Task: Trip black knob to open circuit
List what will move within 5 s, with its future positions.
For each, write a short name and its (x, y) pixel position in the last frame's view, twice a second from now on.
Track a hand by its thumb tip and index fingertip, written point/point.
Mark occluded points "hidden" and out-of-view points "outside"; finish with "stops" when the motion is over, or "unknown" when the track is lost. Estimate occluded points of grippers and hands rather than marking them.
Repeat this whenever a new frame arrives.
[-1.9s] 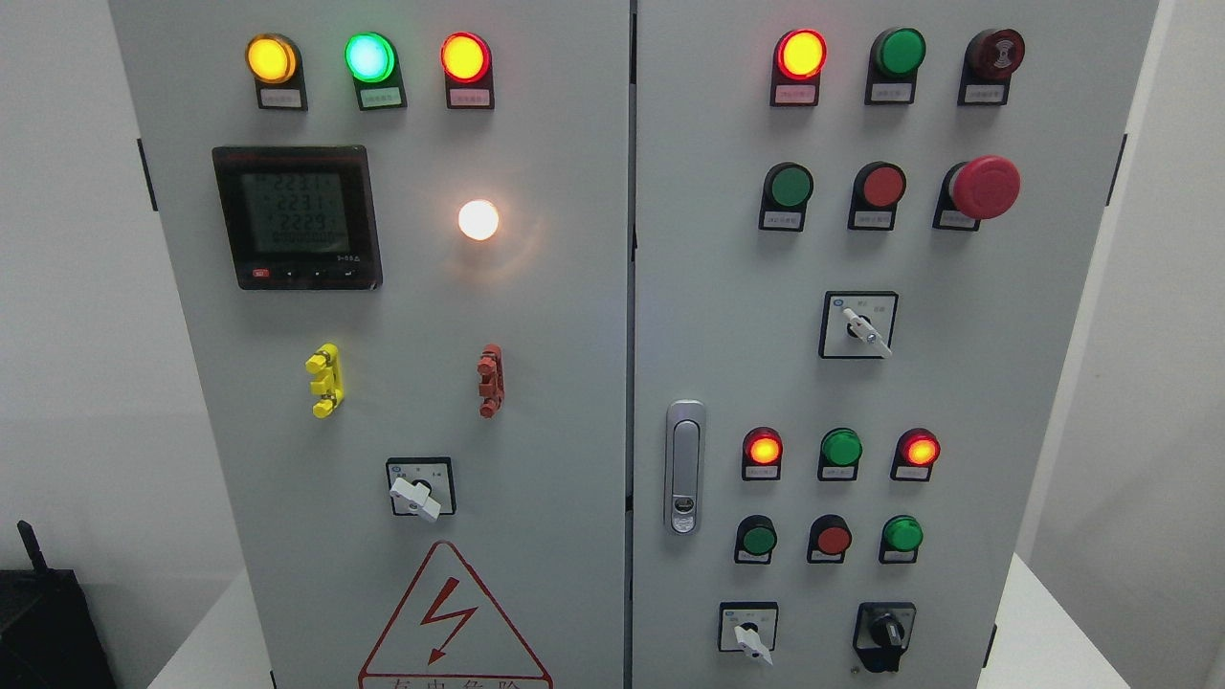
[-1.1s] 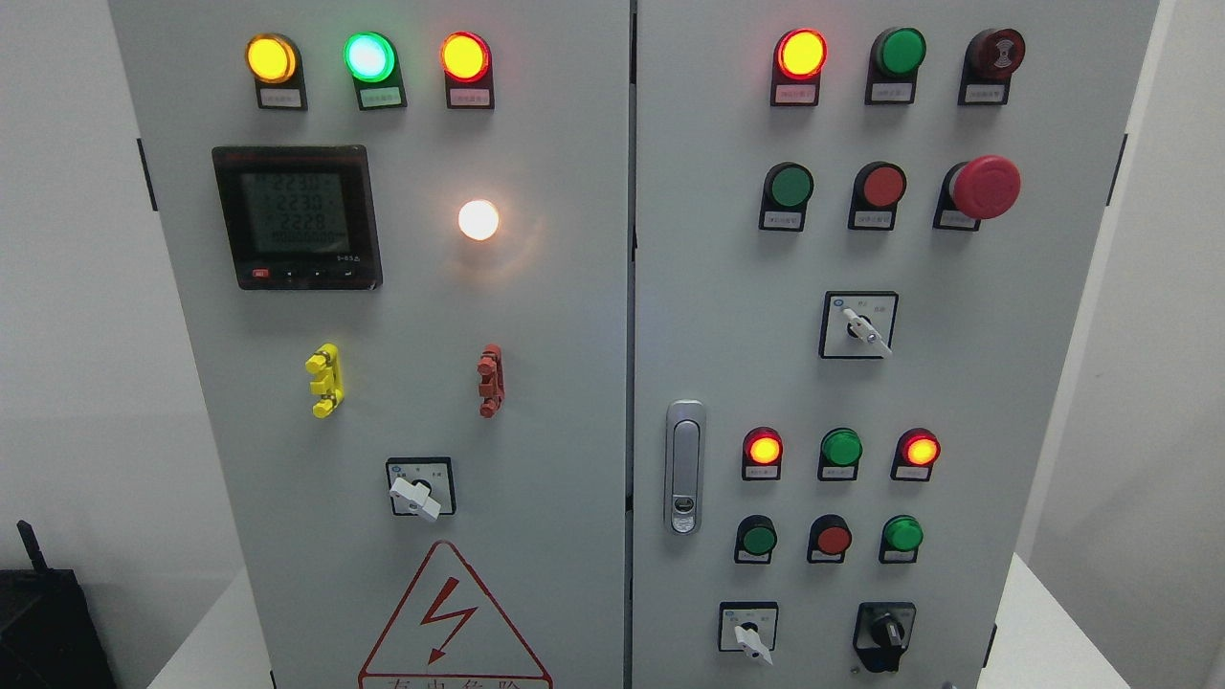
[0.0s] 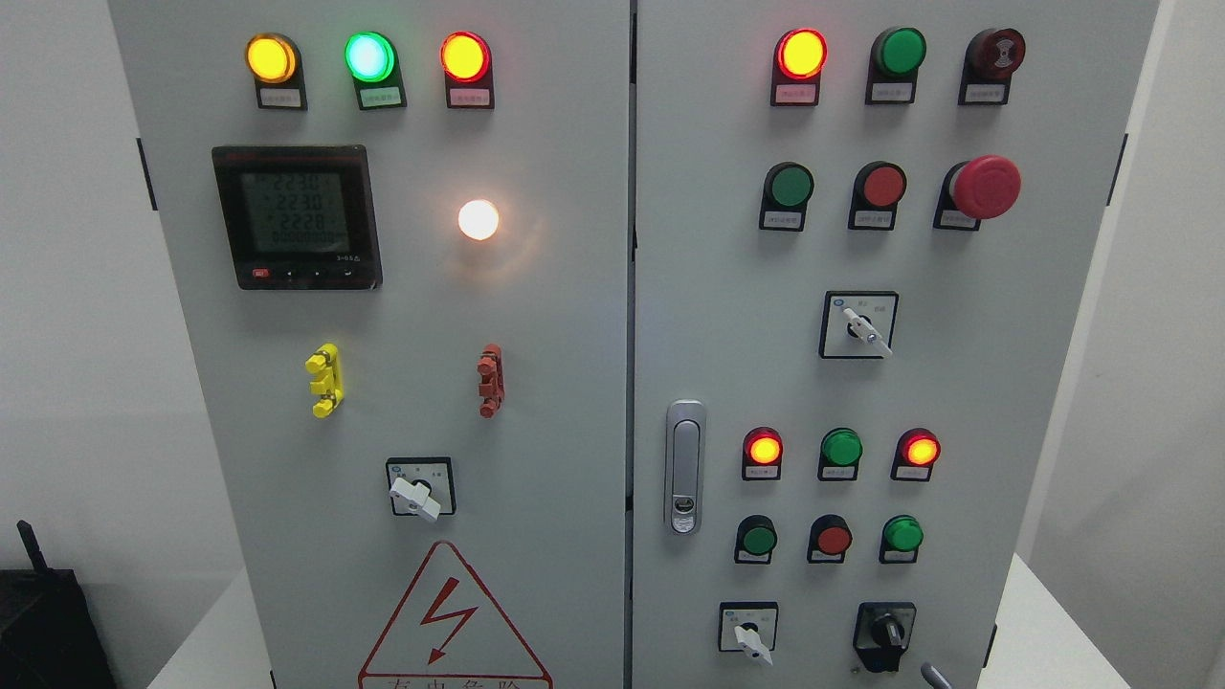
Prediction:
robot hand: (905, 687)/(926, 668) (898, 687)/(919, 665) (890, 687)/(911, 661) (884, 687)/(905, 658) (881, 687)/(903, 658) (879, 687)/(900, 658) (874, 687)/(895, 660) (865, 687)/(884, 660) stops

